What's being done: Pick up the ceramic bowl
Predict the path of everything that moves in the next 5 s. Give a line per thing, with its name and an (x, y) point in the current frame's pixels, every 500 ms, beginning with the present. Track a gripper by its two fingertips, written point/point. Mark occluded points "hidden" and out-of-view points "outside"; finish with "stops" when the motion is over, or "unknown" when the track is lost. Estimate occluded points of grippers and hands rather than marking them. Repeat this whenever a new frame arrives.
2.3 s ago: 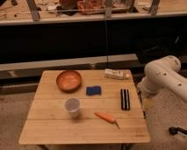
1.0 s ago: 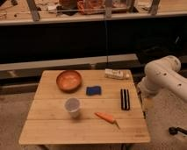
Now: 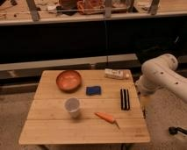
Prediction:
robot's right gripper: (143, 106)/(137, 85) (135, 100)/(128, 79) (127, 96)/(119, 76) (122, 93)/(114, 74) (117, 90)/(107, 71) (114, 87)/(102, 69) (111, 85)/(98, 68) (108, 83)/(94, 67) (106, 83)/(92, 67) (104, 83)/(90, 68) (103, 83)/(88, 69)

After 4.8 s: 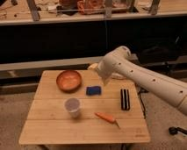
robot's right gripper: (103, 83)/(89, 68) (101, 82)/(87, 69) (97, 83)/(83, 70) (94, 83)/(80, 71) (92, 84)/(78, 72) (90, 84)/(76, 73) (88, 85)/(74, 74) (87, 86)/(73, 76) (86, 86)/(72, 76) (85, 87)/(72, 77) (85, 87)/(72, 78)

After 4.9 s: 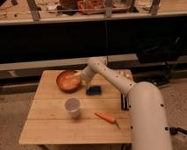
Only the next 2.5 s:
reddish-brown ceramic bowl: (69, 81) (69, 81) (69, 81) (69, 81) (69, 80) (68, 77)
robot's right gripper: (85, 87)/(72, 78) (84, 87)/(72, 79) (82, 87)/(75, 82) (79, 86)/(78, 85) (79, 82)/(78, 82) (79, 81)/(78, 80)

